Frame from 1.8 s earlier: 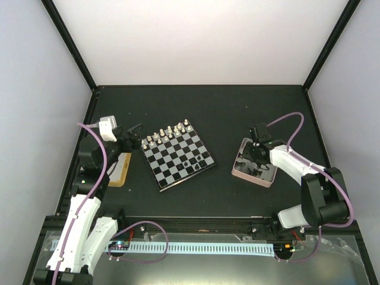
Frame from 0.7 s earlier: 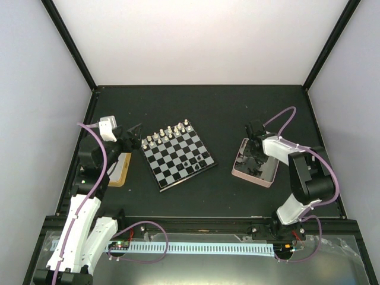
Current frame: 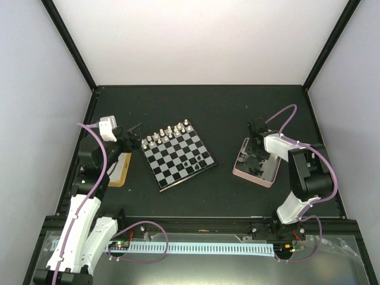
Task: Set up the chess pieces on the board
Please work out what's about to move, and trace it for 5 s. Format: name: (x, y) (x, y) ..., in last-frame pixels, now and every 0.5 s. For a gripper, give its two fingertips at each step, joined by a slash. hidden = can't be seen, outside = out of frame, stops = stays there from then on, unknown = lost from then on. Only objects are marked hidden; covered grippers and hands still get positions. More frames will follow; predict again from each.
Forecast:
black chess pawn: (256, 171) (256, 171) (256, 171) (244, 163) (227, 150) (199, 151) (180, 157) (178, 158) hidden hidden (174, 170)
left gripper: (142, 123)/(143, 128) (141, 123)/(143, 128) (141, 123)/(142, 128) (149, 126)/(150, 130) (162, 130)/(162, 134) (174, 140)/(174, 145) (181, 152)/(181, 155) (178, 154)/(178, 157) (174, 160)/(173, 164) (173, 166)/(171, 170) (175, 168)/(173, 172)
right gripper: (246, 151)/(252, 156) (248, 157)/(253, 161) (251, 164)/(256, 168) (242, 159)/(246, 162) (227, 148)/(228, 151) (200, 149)/(201, 153) (180, 157)/(181, 161) (184, 155)/(182, 164) (197, 152)/(195, 162) (206, 151)/(207, 159) (209, 150)/(210, 159)

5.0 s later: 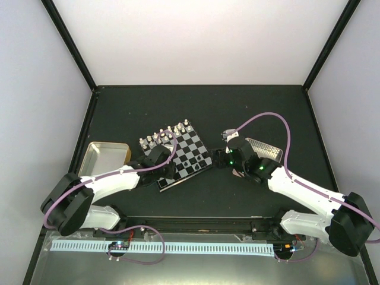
left gripper: (175, 168)/(173, 172) (174, 161)/(172, 168) (172, 151)/(172, 163) (174, 150)/(174, 160) stops
right gripper: (209, 150)/(210, 159) (227, 151)/(229, 158) (245, 154)/(248, 160) (245, 153)/(247, 160) (244, 153)/(247, 161) (246, 151)/(248, 159) (247, 150)/(249, 157) (246, 150)/(248, 158) stops

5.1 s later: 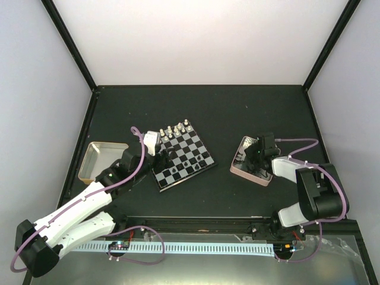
black chess piece: (240, 154) (240, 154) (239, 154) hidden hidden (224, 155) (219, 157) (217, 157) (217, 156) (216, 148) (211, 143)
left gripper: (175, 149)/(175, 158) (174, 149)/(174, 158) (174, 149)/(174, 158) (174, 149)/(174, 158) (192, 154)/(191, 162) (207, 155)/(206, 162) (216, 155)/(215, 161) (217, 155)/(216, 160) (216, 154)/(215, 159) (216, 151)/(215, 155) (211, 145)/(210, 148)
right gripper: (245, 150)/(246, 159) (241, 151)/(244, 158) (240, 151)/(242, 157) (241, 149)/(243, 152) (238, 148)/(239, 152) (227, 152)/(227, 156) (220, 155)/(220, 158) (219, 155)/(219, 159) (218, 154)/(218, 157) (218, 147)/(217, 150) (213, 140)/(213, 144)

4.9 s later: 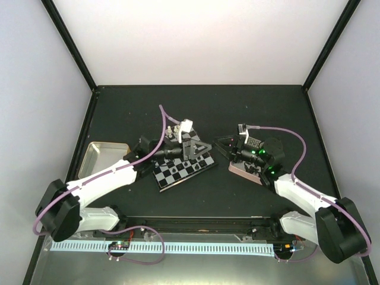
black chess piece: (212, 143) (209, 143) (208, 142) (208, 140) hidden hidden hidden hidden (209, 160) stops
left gripper: (211, 145)/(211, 148) (209, 144)/(208, 147) (207, 143)/(207, 147) (201, 142)/(201, 146) (177, 140)/(176, 145) (167, 140)/(167, 144) (166, 140)/(166, 145) (167, 140)/(167, 145) (169, 141)/(169, 146) (175, 144)/(174, 151) (178, 144)/(177, 153)
right gripper: (214, 140)/(213, 144) (212, 140)/(211, 145) (210, 140)/(209, 144) (210, 137)/(210, 141) (210, 154)/(212, 158) (204, 163)/(207, 166) (205, 160)/(209, 164) (204, 160)/(209, 163) (233, 153)/(238, 157) (243, 161)/(248, 165) (245, 168)/(250, 173)

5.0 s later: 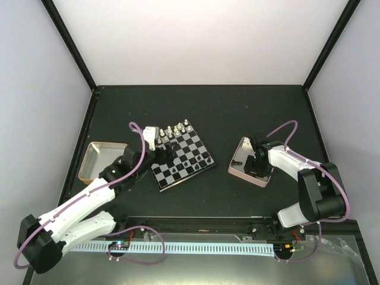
black chess piece: hidden (252, 164) (252, 164) (252, 164) (252, 164) hidden hidden hidden hidden hidden (163, 182)
left gripper: (178, 144)/(177, 153) (178, 143)/(178, 152) (179, 143)/(178, 152) (179, 143)/(178, 152) (179, 143)/(178, 152) (177, 144)/(176, 153) (152, 141)/(155, 150) (133, 140)/(138, 149) (126, 141)/(132, 150) stops
right gripper: (245, 168)/(250, 173) (243, 154)/(249, 158) (245, 161)/(252, 164) (247, 163)/(252, 166) (247, 163)/(252, 166) (242, 161)/(246, 164) (199, 167)/(204, 169) (168, 174)/(172, 175) (161, 180)/(165, 182) (160, 180)/(165, 182) (163, 177)/(169, 180)

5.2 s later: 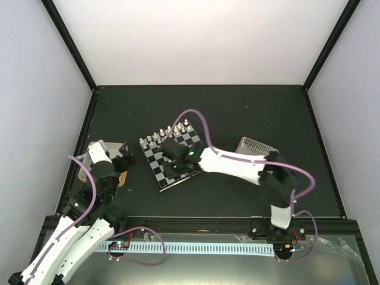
black chess pawn: hidden (255, 167) (254, 167) hidden (229, 145) (217, 150) (198, 157) (191, 159) (191, 158) (190, 157) (183, 158)
left gripper: (126, 141)/(132, 150) (138, 140)/(141, 147) (150, 140)/(151, 145) (155, 140)/(156, 145) (172, 145)/(171, 149) (184, 151)/(183, 155) (191, 156)/(190, 159) (192, 155)/(191, 158) (192, 155)/(191, 158) (190, 156)/(189, 159) (183, 156)/(182, 159)
right gripper: (167, 174)/(172, 177) (217, 155)/(222, 160) (241, 163)/(246, 167) (248, 163)/(252, 166) (236, 150)/(237, 153) (218, 148)/(218, 152) (199, 155)/(199, 159) (191, 158)/(191, 162) (190, 158)/(191, 162) (192, 156)/(193, 162) (200, 155)/(202, 163)

